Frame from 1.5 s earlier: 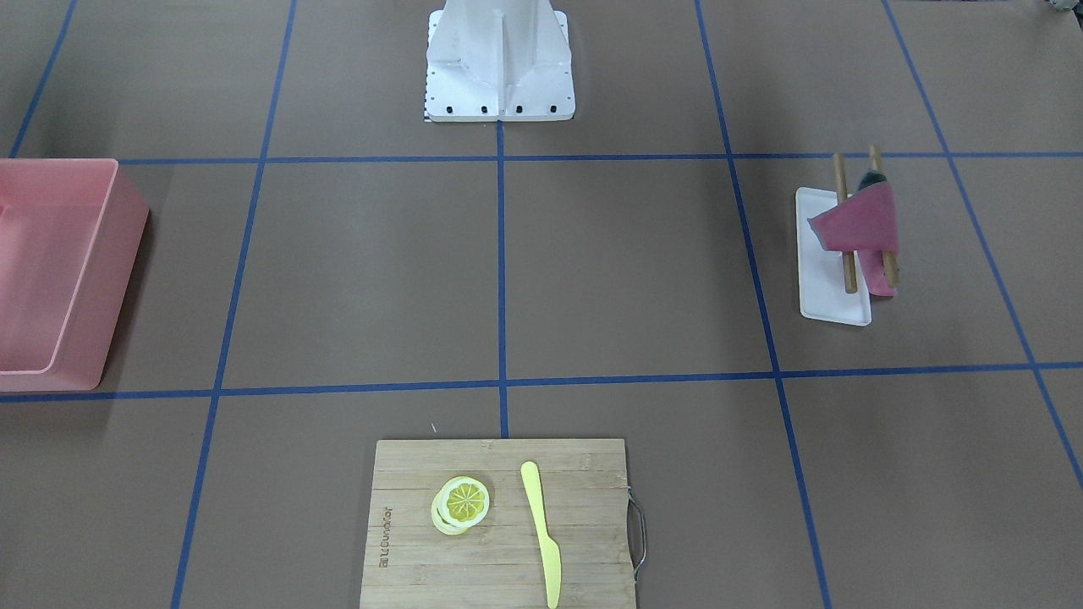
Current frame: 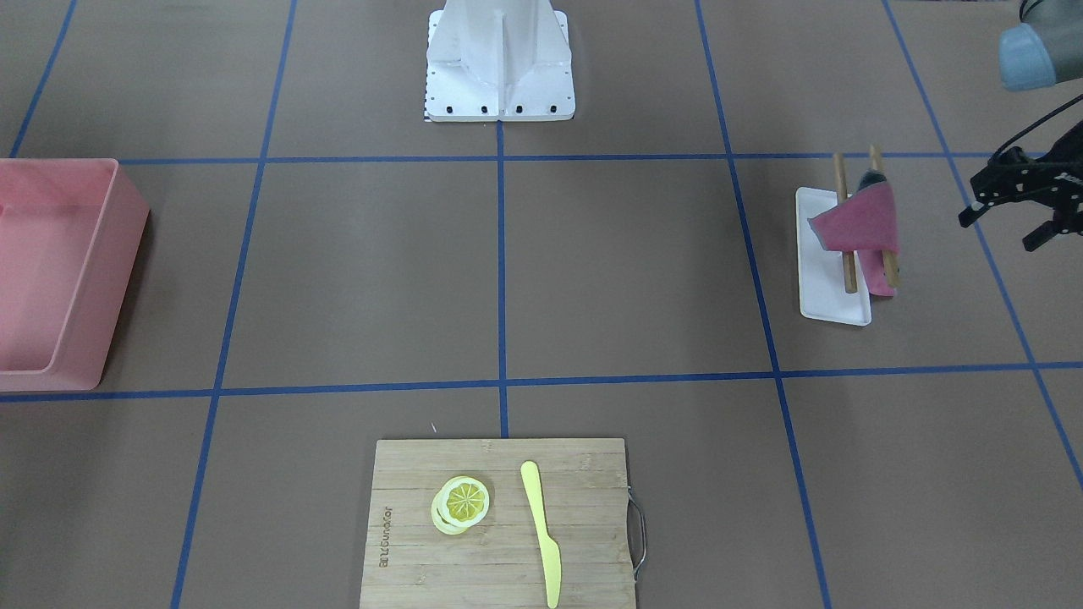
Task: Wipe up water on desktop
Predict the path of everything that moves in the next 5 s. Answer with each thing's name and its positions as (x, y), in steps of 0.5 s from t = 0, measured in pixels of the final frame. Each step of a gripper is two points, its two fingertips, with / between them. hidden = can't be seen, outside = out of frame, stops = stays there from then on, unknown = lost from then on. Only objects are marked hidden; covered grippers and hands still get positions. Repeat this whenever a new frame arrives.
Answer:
pink cloth: (860, 228) (860, 228) (861, 230) (863, 233) (859, 238) (786, 246) (690, 242) (604, 232) (520, 222) (491, 216) (487, 213)
robot's left gripper: (1028, 246)/(967, 223) (923, 239)/(877, 217) (898, 236)/(879, 227) (889, 233)/(887, 232) (874, 232)/(873, 231) (810, 249)/(809, 249) (691, 230)/(690, 230) (571, 210)/(570, 210) (521, 199)/(519, 199) (510, 192)/(509, 192) (510, 192)/(509, 192)
robot's right gripper: outside outside outside outside outside (132, 229)/(52, 266) (325, 210)/(258, 260) (435, 195)/(374, 239) (484, 170)/(427, 209) (500, 160)/(448, 195) (488, 178)/(467, 192)

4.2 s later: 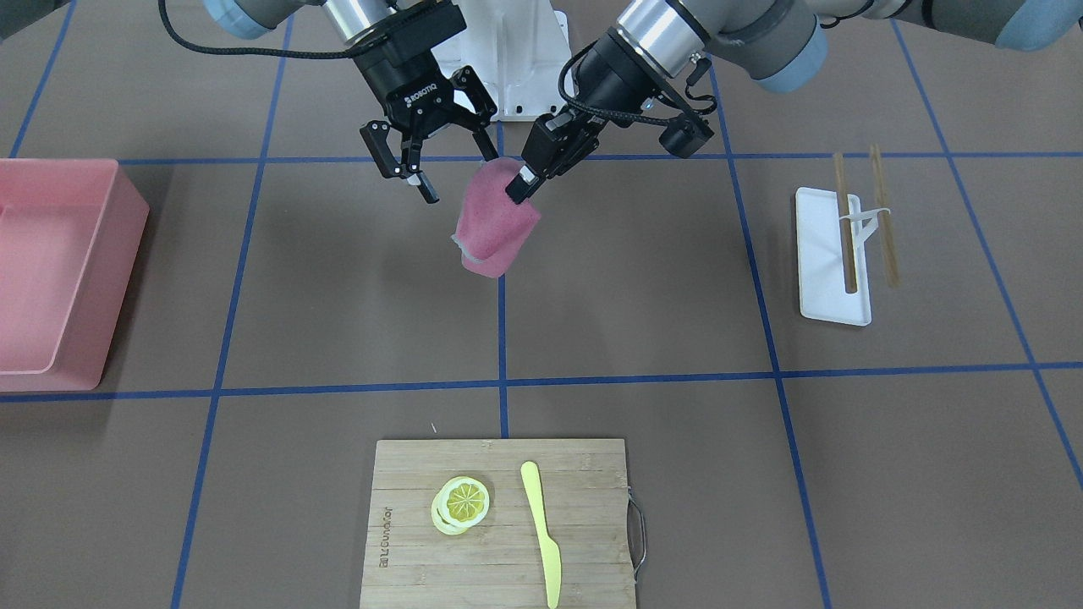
pink cloth: (494, 218) (490, 215) (481, 214) (464, 216) (446, 219) (403, 243) (351, 272) (313, 286) (275, 301) (314, 290) (355, 278)
robot's left gripper: (515, 197)/(514, 197) (510, 191)/(508, 191) (510, 192)/(509, 191) (517, 195)/(512, 195) (570, 212)/(537, 207) (703, 237)/(643, 231) (872, 225)/(794, 219) outside/(1056, 217) outside outside outside
robot's right gripper: (494, 163)/(438, 201) (497, 167)/(456, 195) (485, 180)/(468, 192) (471, 182)/(470, 183) (462, 182)/(460, 183) (402, 220)/(400, 221) (316, 256)/(314, 257) (257, 262)/(255, 263) (238, 263)/(236, 264) (374, 269)/(372, 269) (491, 224)/(489, 224)

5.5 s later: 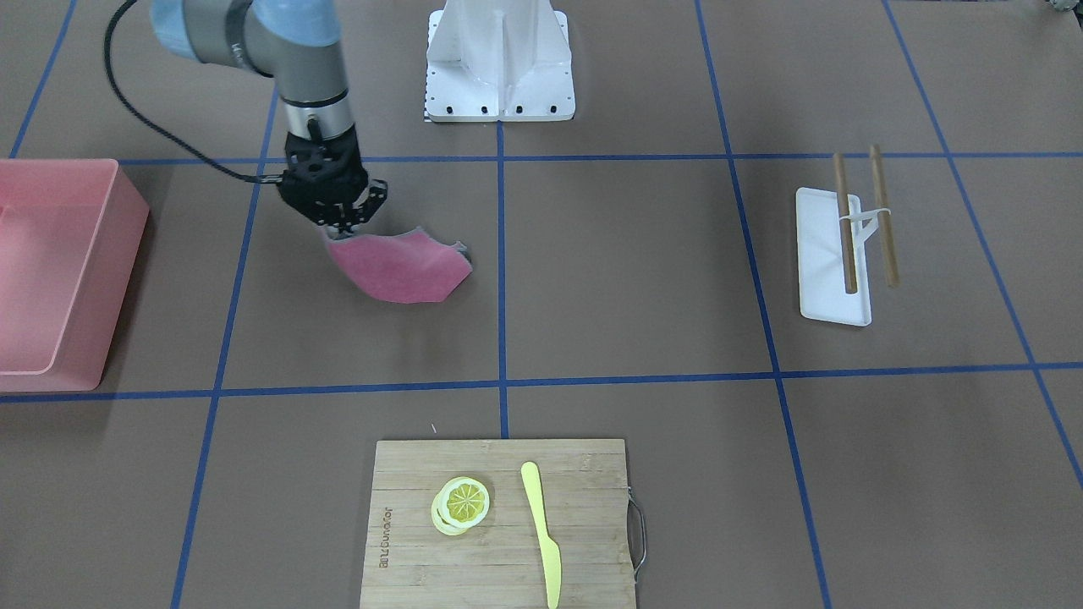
pink cloth: (399, 266) (334, 272) (334, 266) (464, 236) (448, 230) (362, 230) (271, 218) (184, 208) (128, 233) (71, 258) (32, 276)
robot's right gripper: (357, 241)/(355, 241) (215, 255)/(213, 255) (345, 247)/(343, 247) (493, 205)/(491, 205) (449, 208)/(447, 208) (316, 215)/(315, 215) (244, 184)/(242, 184) (61, 147)/(59, 147) outside outside outside

